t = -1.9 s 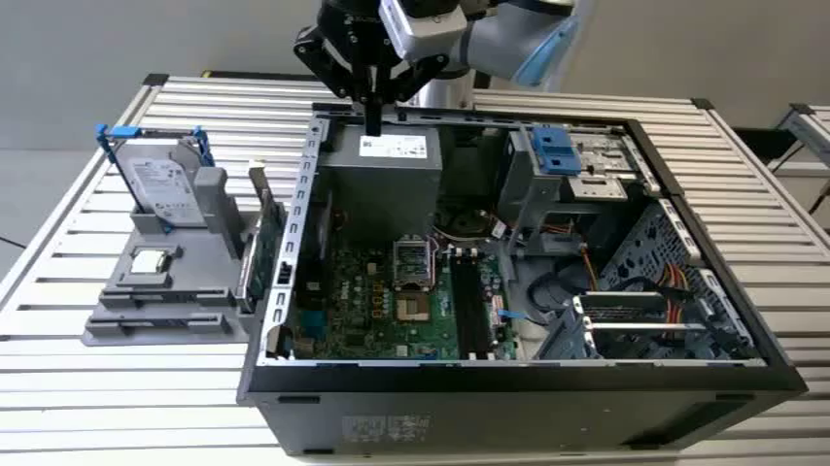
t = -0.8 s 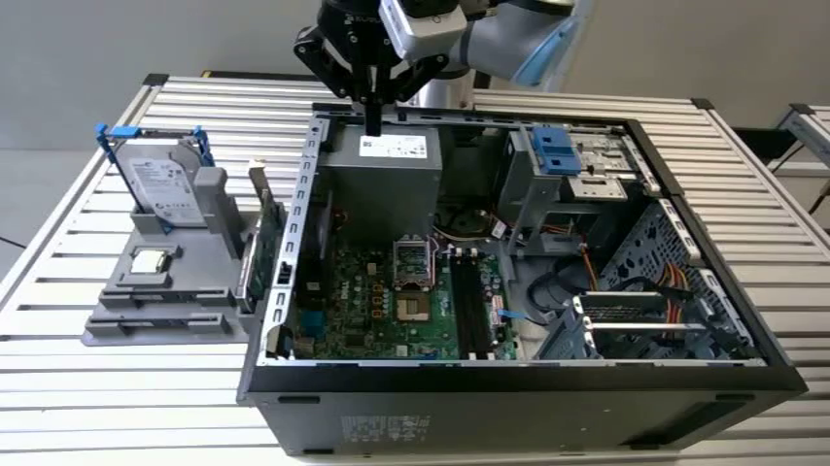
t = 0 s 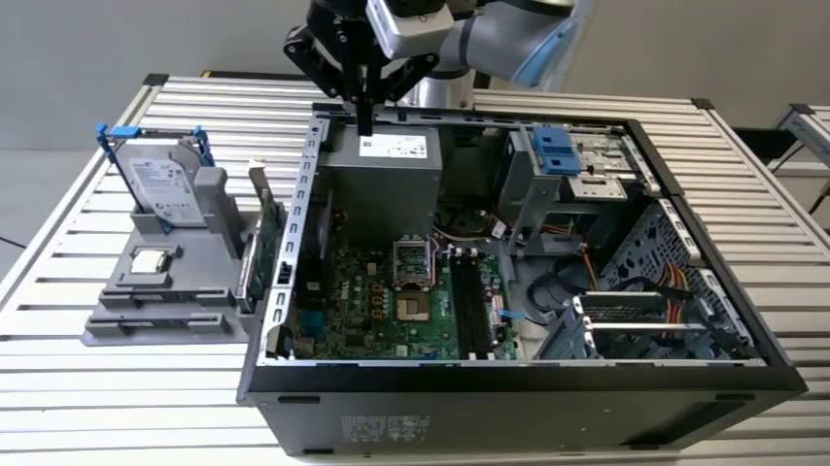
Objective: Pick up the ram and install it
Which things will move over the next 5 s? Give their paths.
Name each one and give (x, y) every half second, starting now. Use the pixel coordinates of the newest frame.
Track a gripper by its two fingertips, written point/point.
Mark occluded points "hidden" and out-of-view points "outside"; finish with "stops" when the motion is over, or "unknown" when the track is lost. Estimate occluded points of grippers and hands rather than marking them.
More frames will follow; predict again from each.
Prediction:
gripper: (366, 131)/(366, 131) (359, 130)/(359, 130) (350, 130)/(350, 130) (342, 130)/(342, 130) (334, 130)/(334, 130) (328, 130)/(328, 130) (323, 130)/(323, 130) (318, 130)/(318, 130) (311, 130)/(311, 130) (305, 130)/(305, 130) (298, 129)/(298, 129)

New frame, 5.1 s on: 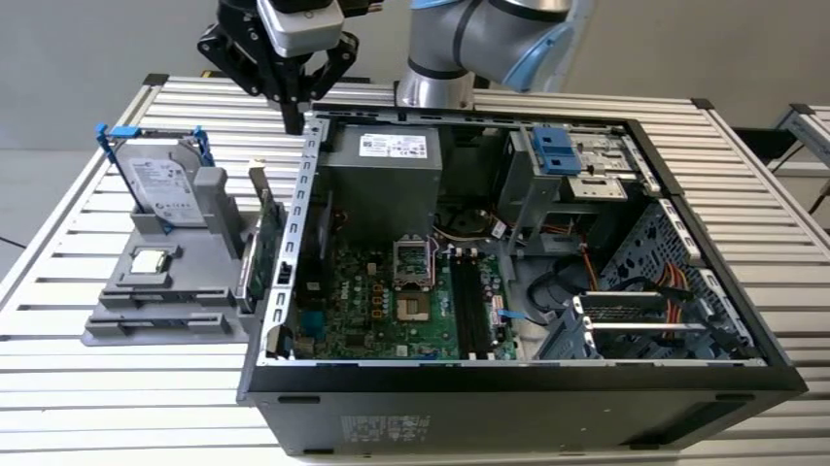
gripper: (297, 129)/(297, 129) (291, 129)/(291, 129) (285, 129)/(285, 129) (279, 129)/(279, 129) (271, 129)/(271, 129) (267, 129)/(267, 129) (262, 129)/(262, 129) (258, 129)/(258, 129) (255, 129)/(255, 129) (246, 128)/(246, 128) (232, 128)/(232, 128)

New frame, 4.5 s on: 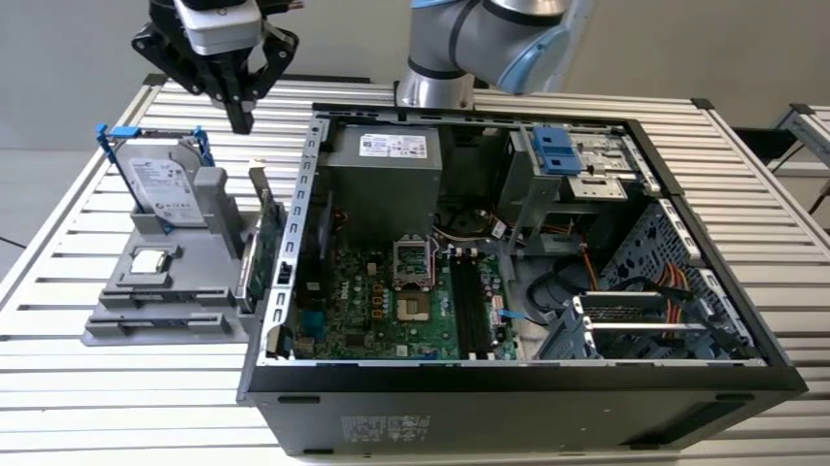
gripper: (246, 128)/(246, 128) (232, 128)/(232, 128) (225, 128)/(225, 128) (216, 128)/(216, 128) (208, 128)/(208, 128) (201, 127)/(201, 127) (194, 127)/(194, 127) (189, 127)/(189, 127) (183, 127)/(183, 127) (178, 127)/(178, 127) (173, 127)/(173, 127)

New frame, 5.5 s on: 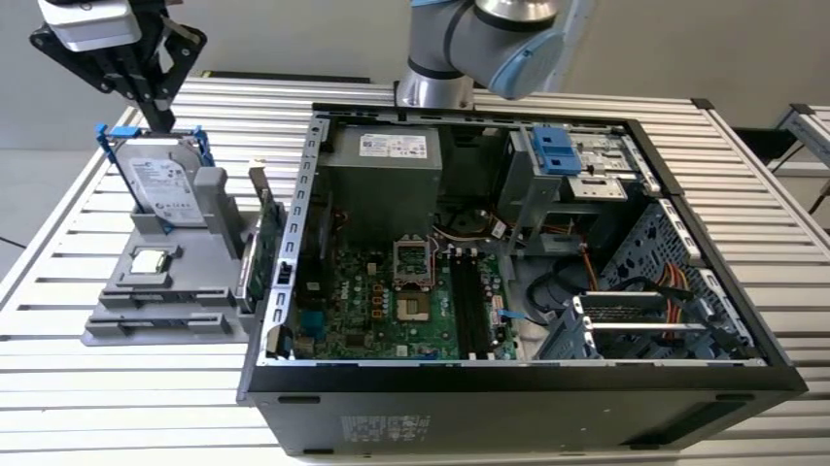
gripper: (165, 127)/(165, 127) (156, 127)/(156, 127) (148, 127)/(148, 127) (141, 127)/(141, 127) (132, 126)/(132, 126) (123, 126)/(123, 126) (118, 126)/(118, 126) stops

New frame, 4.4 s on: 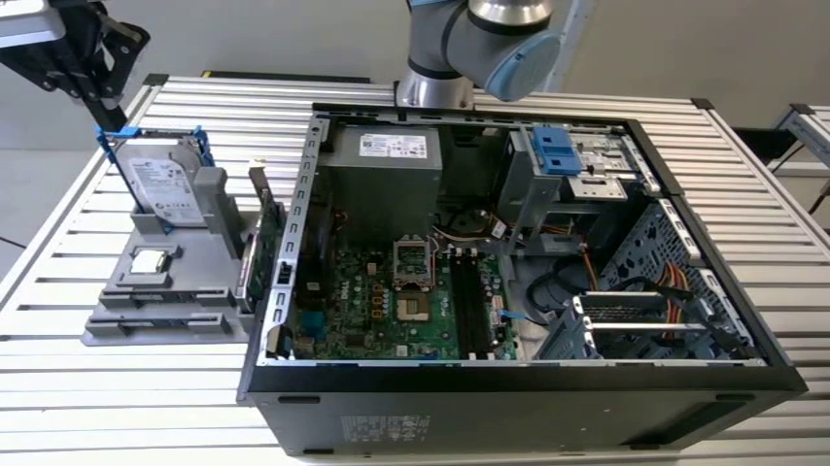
gripper: (116, 126)/(116, 126) (116, 126)/(116, 126) (115, 126)/(115, 126) (115, 127)/(115, 127) (112, 131)/(112, 131) (109, 135)/(109, 135) (107, 139)/(107, 139) (104, 144)/(104, 144) (101, 148)/(101, 148) (98, 153)/(98, 153) (95, 158)/(95, 158)

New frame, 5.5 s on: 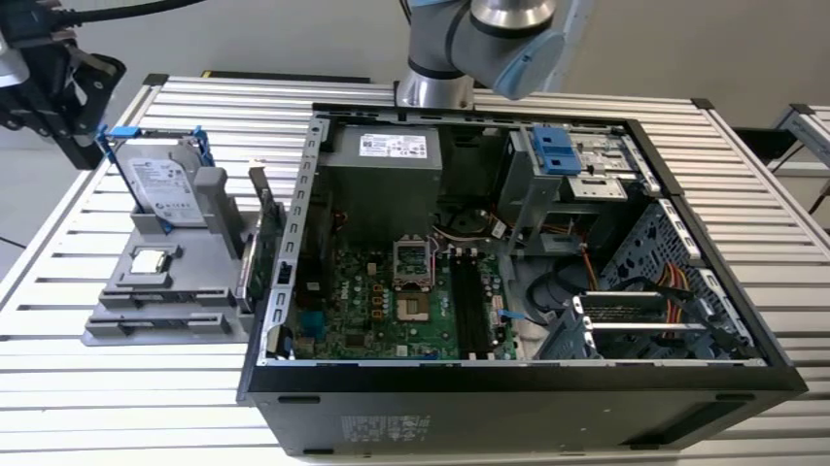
gripper: (91, 164)/(91, 164) (87, 170)/(87, 170) (83, 176)/(83, 176) (80, 182)/(80, 182) stops

